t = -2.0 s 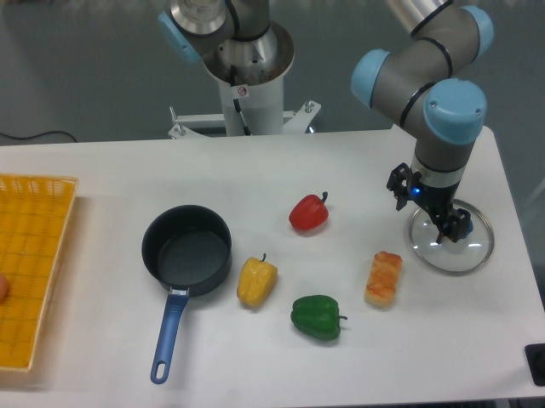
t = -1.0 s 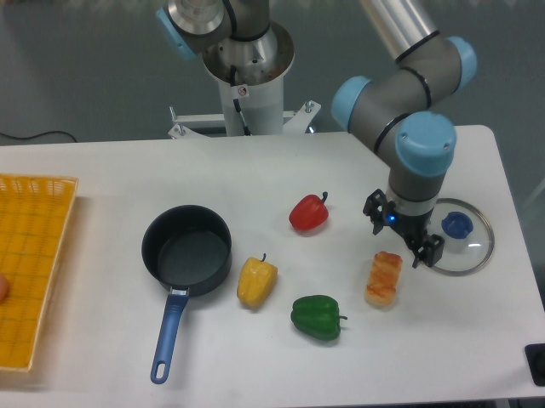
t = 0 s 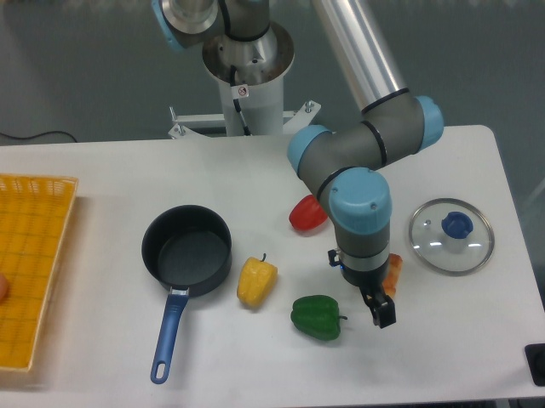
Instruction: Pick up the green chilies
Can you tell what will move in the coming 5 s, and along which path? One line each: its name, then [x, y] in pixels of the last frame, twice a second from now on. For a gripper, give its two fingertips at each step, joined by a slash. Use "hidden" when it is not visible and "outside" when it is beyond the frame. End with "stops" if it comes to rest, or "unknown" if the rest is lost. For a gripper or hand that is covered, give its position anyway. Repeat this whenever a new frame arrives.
green bell pepper: [317, 317] [317, 317] [317, 317] [317, 317] [317, 317] [317, 317] [316, 319] [317, 318] [330, 310] [356, 301] [388, 284]
gripper: [378, 320]/[355, 279] [361, 324]/[348, 281] [343, 337]/[339, 292] [336, 332]/[337, 288] [334, 334]/[335, 290] [328, 337]/[329, 294] [326, 335]/[327, 298] [328, 332]/[326, 300] [345, 321]/[336, 289] [374, 308]/[354, 281] [414, 288]/[390, 263]

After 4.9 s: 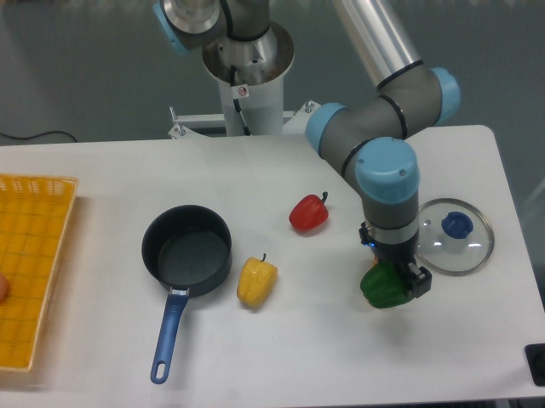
green bell pepper: [387, 285] [396, 279] [385, 276] [374, 273] [344, 268] [280, 262] [221, 254] [180, 242] [183, 237] [185, 235] [194, 244]
gripper: [410, 290]/[386, 264] [420, 282]/[395, 257] [418, 283]/[393, 257] [411, 279]/[386, 252] [371, 273]/[349, 246] [304, 280]/[285, 252] [235, 261]/[225, 232] [195, 254]/[188, 226] [198, 245]/[192, 218] [199, 247]/[192, 219] [202, 253]/[195, 221]

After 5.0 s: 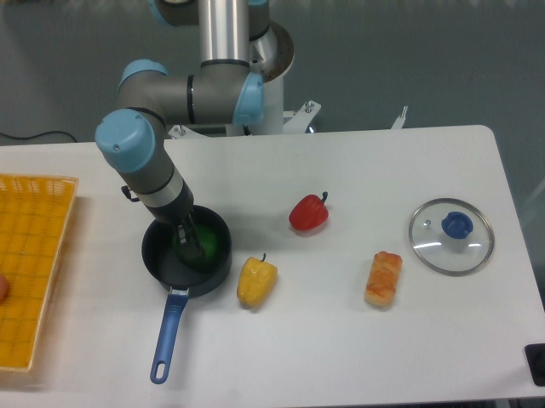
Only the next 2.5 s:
green bell pepper: [194, 244] [184, 252] stops
gripper: [202, 253]/[195, 221] [207, 259]/[198, 221] [222, 249]/[205, 215] [318, 255]/[284, 227] [390, 257]/[354, 229] [415, 263]/[378, 234]

